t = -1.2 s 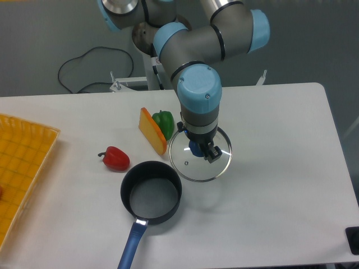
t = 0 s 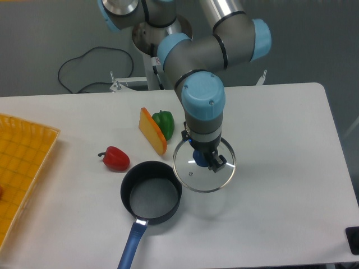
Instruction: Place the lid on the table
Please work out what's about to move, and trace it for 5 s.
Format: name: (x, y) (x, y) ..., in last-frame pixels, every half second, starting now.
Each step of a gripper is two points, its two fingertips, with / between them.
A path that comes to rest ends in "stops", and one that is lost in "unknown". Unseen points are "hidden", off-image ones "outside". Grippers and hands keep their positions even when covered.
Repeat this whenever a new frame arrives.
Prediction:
glass lid with blue knob: (204, 164) (215, 173) (220, 179) (223, 185) (223, 187) (222, 187) stops
gripper: (209, 164)/(199, 150) (220, 174)/(210, 161) (230, 183)/(219, 170) (230, 187)/(219, 174) (230, 189)/(219, 176) (228, 188)/(217, 174) (228, 189)/(217, 175) (228, 189)/(216, 175) stops

